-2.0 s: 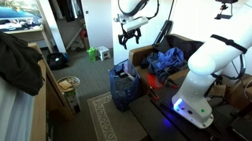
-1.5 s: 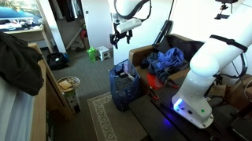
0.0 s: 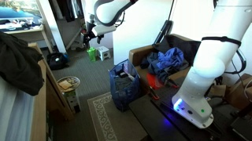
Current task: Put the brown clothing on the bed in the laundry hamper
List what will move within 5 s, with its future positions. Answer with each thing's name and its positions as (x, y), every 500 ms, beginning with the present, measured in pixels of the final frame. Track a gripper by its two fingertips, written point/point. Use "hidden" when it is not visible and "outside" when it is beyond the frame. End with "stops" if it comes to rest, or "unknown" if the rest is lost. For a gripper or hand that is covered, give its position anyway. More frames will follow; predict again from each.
dark brown jacket: (18, 61) (18, 61) (18, 61) (18, 61) (16, 63) (15, 64) (15, 68) (15, 70) (16, 66) (17, 59) (18, 54)
gripper: (97, 43)/(86, 46) (74, 44)/(62, 48) (66, 47)/(54, 51) (52, 49)/(40, 53) (29, 50)/(15, 54) (20, 42)/(4, 46) (16, 49)/(0, 53) (18, 61)/(8, 63) (14, 59)/(9, 60) (1, 45)/(1, 45) (5, 37)/(5, 37)

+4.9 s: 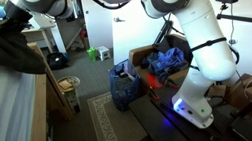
dark brown jacket: (17, 54) (20, 53) (24, 52) (26, 33) (29, 26) (32, 26) (35, 26) (44, 30) (66, 33) (85, 32) (88, 32)
gripper: (2, 38)/(2, 38) (19, 39)/(18, 39) (22, 40)/(22, 40) (27, 18)/(27, 18) outside outside (50, 2)/(50, 2) outside outside outside outside

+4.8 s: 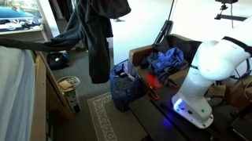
dark brown jacket: (91, 34) (91, 34) (108, 33) (132, 30) (130, 33) (136, 32) (135, 39) (129, 49) (131, 53) (130, 58) (129, 60)
gripper: outside outside outside outside outside outside outside (140, 9)/(139, 9) (139, 23)/(139, 23) (137, 33)/(137, 33) (135, 39)/(135, 39)

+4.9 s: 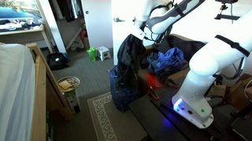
dark brown jacket: (129, 60) (128, 63) (128, 64) (127, 67) (126, 70) (126, 72) (126, 73) (125, 74) (125, 74) (124, 76) (124, 77)
gripper: (135, 38)/(135, 38) (134, 42)/(134, 42) (135, 44)/(135, 44) (137, 52)/(137, 52) (134, 56)/(134, 56) (130, 59)/(130, 59) (131, 60)/(131, 60) (131, 62)/(131, 62) (128, 63)/(128, 63) (124, 67)/(124, 67) (125, 72)/(125, 72)

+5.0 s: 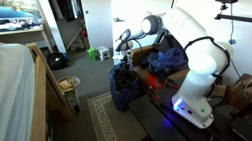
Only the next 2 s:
gripper: (125, 72)/(125, 72) (125, 74)/(125, 74) (126, 71)/(122, 71) (126, 64)/(120, 63) (127, 64)/(120, 63)

